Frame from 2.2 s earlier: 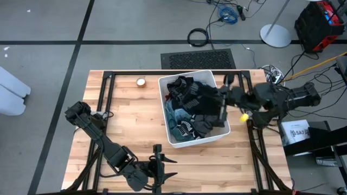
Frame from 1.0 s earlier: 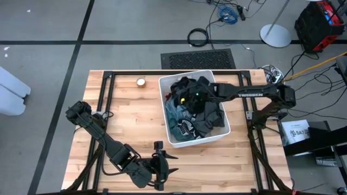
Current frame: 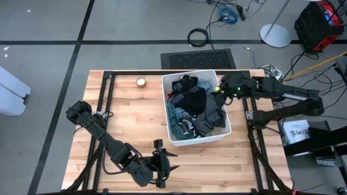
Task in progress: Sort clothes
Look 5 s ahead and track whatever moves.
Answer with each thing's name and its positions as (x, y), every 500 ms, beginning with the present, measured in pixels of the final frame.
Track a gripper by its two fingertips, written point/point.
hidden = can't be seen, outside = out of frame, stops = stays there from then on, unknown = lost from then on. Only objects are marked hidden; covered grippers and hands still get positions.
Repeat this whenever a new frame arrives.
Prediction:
white plastic bin: (196, 107) (196, 107) (196, 106) (196, 104) (196, 102) (196, 102) (196, 102) (195, 102) (194, 102) (192, 100) (190, 99)
black boxer shorts: (190, 100) (190, 99) (190, 98) (191, 96) (191, 94) (191, 94) (192, 94) (192, 94) (191, 94) (190, 92) (188, 90)
robot's left gripper: (178, 156)/(179, 166) (180, 144)/(182, 154) (180, 132)/(182, 141) (177, 125)/(179, 133) (177, 125)/(179, 134) (161, 109)/(163, 118) (138, 103)/(141, 110) (130, 100)/(131, 106) (130, 102)/(132, 108) (130, 102)/(132, 108) (124, 95)/(125, 101)
robot's right gripper: (209, 93)/(213, 89) (219, 96)/(225, 92) (218, 98)/(224, 94) (218, 98)/(224, 94) (216, 97)/(221, 92) (228, 111)/(228, 105) (237, 121)/(234, 115) (233, 127)/(229, 120) (236, 140)/(230, 134) (231, 144)/(225, 138) (229, 139)/(224, 133)

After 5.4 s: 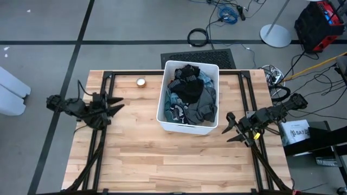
robot's left gripper: (124, 98)/(125, 105) (130, 105)/(131, 111) (134, 108)/(134, 115) (135, 111)/(135, 117) stops

